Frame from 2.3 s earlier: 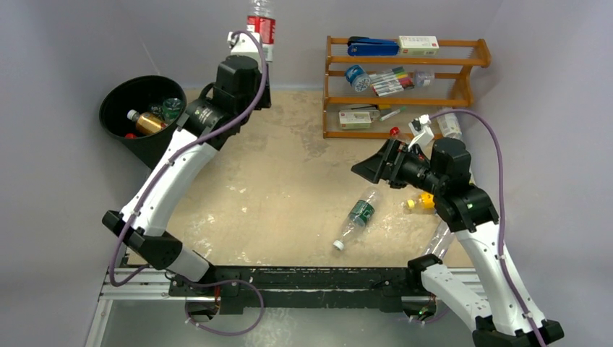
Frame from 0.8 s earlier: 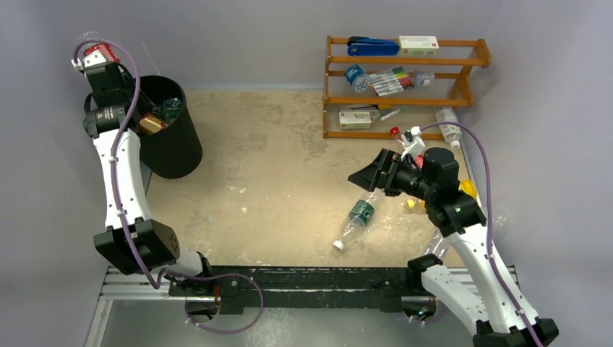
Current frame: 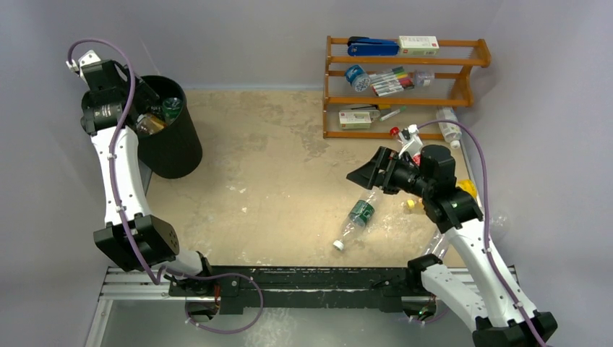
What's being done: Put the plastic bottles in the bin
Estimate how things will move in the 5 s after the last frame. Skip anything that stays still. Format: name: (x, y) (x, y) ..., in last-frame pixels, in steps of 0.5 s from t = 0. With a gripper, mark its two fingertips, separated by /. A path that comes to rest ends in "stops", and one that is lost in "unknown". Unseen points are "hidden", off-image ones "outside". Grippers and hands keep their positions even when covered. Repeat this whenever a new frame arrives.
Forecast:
robot's left gripper: (127, 114)/(149, 96) (190, 94)/(216, 82) (276, 128)/(304, 129) (299, 169)/(326, 177) (303, 173)/(331, 178) (302, 189)/(329, 195) (292, 199)/(319, 204) (276, 180)/(304, 183) (270, 181)/(298, 183) (301, 205)/(328, 212) (332, 216)/(356, 227)
robot's right gripper: (349, 175)/(367, 178) (348, 170)/(366, 175) (355, 166)/(374, 171) (364, 161)/(386, 169) (361, 169)/(383, 172) (357, 187)/(380, 190) (360, 176)/(385, 180) (388, 130)/(415, 136) (383, 148)/(409, 154) (364, 187)/(388, 196) (361, 183)/(384, 194)

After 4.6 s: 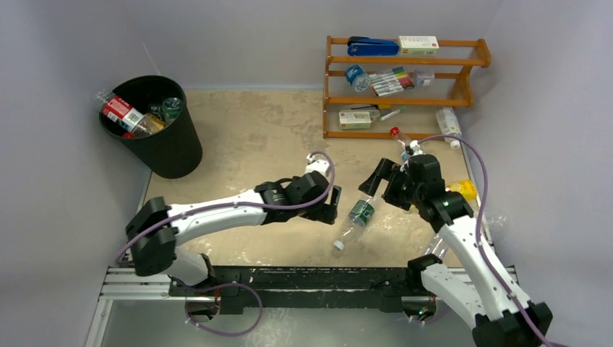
clear bottle with green label and white cap: (358, 218) (359, 217) (360, 216) (352, 200) (326, 160) (274, 116) (181, 78) (144, 72) (146, 94) (146, 102) (147, 103)
robot's left gripper: (309, 207)/(336, 215) (339, 215)/(363, 227) (347, 220)/(367, 231) (343, 208)/(358, 215) (321, 169)/(338, 174) (269, 117)/(287, 118) (168, 75)/(186, 67) (128, 76)/(146, 65) (133, 103)/(150, 91) (132, 99)/(156, 81) (159, 95)/(183, 79)
robot's right gripper: (361, 186)/(384, 196) (366, 183)/(389, 195) (372, 180)/(394, 192) (375, 178)/(397, 191) (370, 170)/(392, 182) (364, 171)/(385, 181) (362, 179)/(382, 188) (359, 184)/(379, 193) (354, 186)/(374, 194) stops

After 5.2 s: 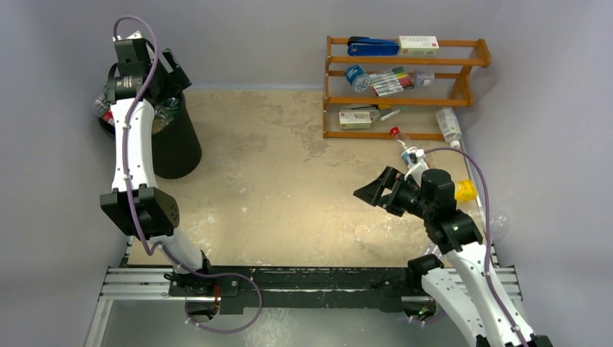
clear bottle with red label: (122, 117) (134, 110) (137, 115) (140, 120) hidden (182, 116) (182, 116) (182, 116) hidden hidden (177, 113)
clear bottle with green label and white cap: (148, 104) (156, 98) (159, 99) (163, 101) (182, 99) (199, 100) (202, 99) (202, 99) hidden hidden (202, 97)
black bin: (152, 126) (161, 125) (164, 125) (167, 125) (183, 119) (198, 116) stops
red-capped bottle with red and blue label: (412, 158) (412, 158) (412, 158) (412, 158) (412, 158) (412, 158) (412, 158) (411, 158) (408, 159) (402, 158) (377, 144)
robot's left gripper: (164, 98)/(188, 83) (199, 104)/(213, 99) (209, 104)/(215, 102) (196, 98)/(202, 95) (215, 101)/(221, 98) (216, 103)/(236, 93) (207, 90)/(229, 78) (224, 96)/(248, 85) (233, 106)/(258, 97) (239, 118)/(264, 110) (251, 136)/(271, 127)
robot's right gripper: (355, 192)/(373, 199) (355, 197)/(373, 205) (354, 196)/(372, 205) (353, 196)/(371, 204) (356, 188)/(375, 197) (371, 164)/(395, 177) (397, 144)/(423, 158) (404, 144)/(431, 152) (395, 152)/(421, 155) (395, 154)/(412, 157) (365, 140)/(376, 143)

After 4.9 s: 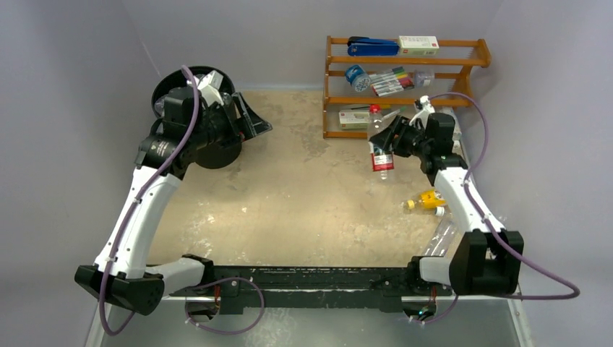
red-capped bottle with red and blue label: (380, 144) (354, 148) (328, 162) (305, 176) (292, 184) (283, 180) (278, 177) (267, 164) (237, 122) (189, 89) (166, 67)
robot's left gripper: (249, 135)/(271, 126) (249, 139)/(268, 130) (251, 141)/(268, 131) (256, 131)/(265, 119) (256, 133)/(266, 122) (256, 141)/(265, 134) (255, 141)/(261, 137) (251, 126)/(259, 122) (225, 82)/(235, 79) (153, 49)/(163, 43) (124, 28)/(134, 21)
robot's right gripper: (371, 139)/(383, 143) (345, 141)/(354, 144) (326, 150)/(333, 151) (293, 174)/(299, 171) (282, 180)/(289, 177) (271, 174)/(279, 172) (265, 172)/(274, 170) (275, 174)/(287, 169) (297, 195)/(310, 189) (303, 204)/(316, 199) (301, 209)/(316, 206)

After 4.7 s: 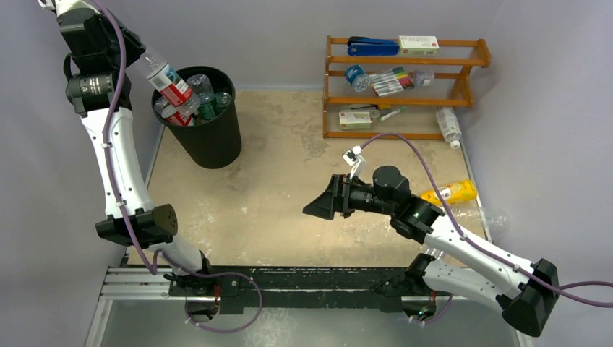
red-capped bottle with red and blue label: (165, 77) (168, 60) (178, 82) (175, 84) stops
robot's left gripper: (127, 43)/(136, 36) (128, 26)/(137, 19) (153, 67)/(169, 56) (138, 54)/(159, 38) (223, 100)/(242, 87) (241, 133)/(261, 124) (242, 148)/(262, 139) (248, 153)/(268, 145) (250, 156)/(271, 149) (250, 162)/(271, 155) (252, 161)/(274, 154)
robot's right gripper: (304, 209)/(317, 205) (298, 211)/(314, 208) (296, 210)/(312, 208) (298, 207)/(313, 204) (313, 204)/(330, 203) (325, 213)/(349, 217) (375, 157)/(404, 170) (423, 177)/(447, 198) (451, 189)/(465, 217) (463, 190)/(473, 217) (464, 177)/(476, 201)

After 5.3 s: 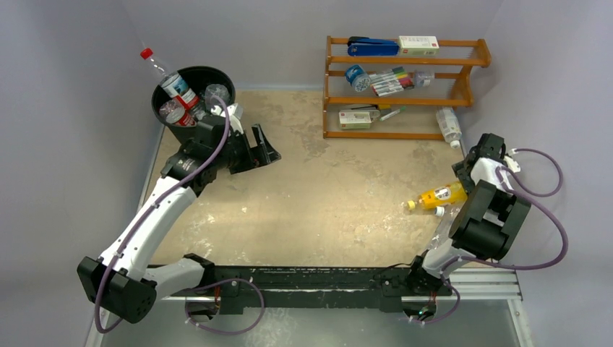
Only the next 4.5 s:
yellow bottle: (442, 197) (423, 186) (395, 182) (367, 179) (346, 175) (340, 174) (336, 176) (328, 173) (292, 136) (227, 80)
robot's left gripper: (257, 163)/(280, 156) (276, 169)/(301, 165) (296, 170)/(320, 167) (318, 169)/(342, 168) (329, 169)/(352, 168) (325, 168)/(348, 167) (325, 162)/(344, 162) (322, 161)/(341, 161) (284, 128)/(303, 125) (208, 64)/(227, 56)
robot's right gripper: (459, 177)/(470, 197) (434, 167)/(444, 178) (403, 151)/(416, 159) (365, 147)/(376, 152) (340, 147)/(348, 151) (336, 145)/(343, 149) (332, 148)/(339, 151) (330, 148)/(341, 154) (338, 151)/(353, 157) (339, 162)/(354, 168)

